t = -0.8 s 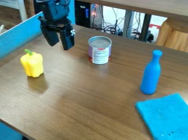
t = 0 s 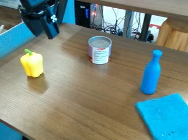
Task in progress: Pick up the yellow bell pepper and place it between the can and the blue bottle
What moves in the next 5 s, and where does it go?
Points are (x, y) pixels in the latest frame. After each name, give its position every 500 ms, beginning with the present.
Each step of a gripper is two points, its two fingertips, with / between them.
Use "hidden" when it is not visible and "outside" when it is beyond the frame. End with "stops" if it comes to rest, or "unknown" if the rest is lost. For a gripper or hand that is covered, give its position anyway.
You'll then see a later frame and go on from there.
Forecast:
yellow bell pepper: (32, 64) (32, 64) (32, 64) (32, 64) (37, 61) (43, 57) (49, 53) (92, 58) (126, 61) (131, 62) (132, 64)
black robot gripper: (38, 36)/(51, 38) (31, 42)/(45, 45) (25, 48)/(38, 52) (18, 54)/(31, 59) (23, 53)/(34, 56) (31, 51)/(40, 50) (38, 49)/(46, 44) (83, 53)/(90, 49) (118, 58)/(125, 52) (122, 57)/(131, 54) (118, 54)/(132, 56)

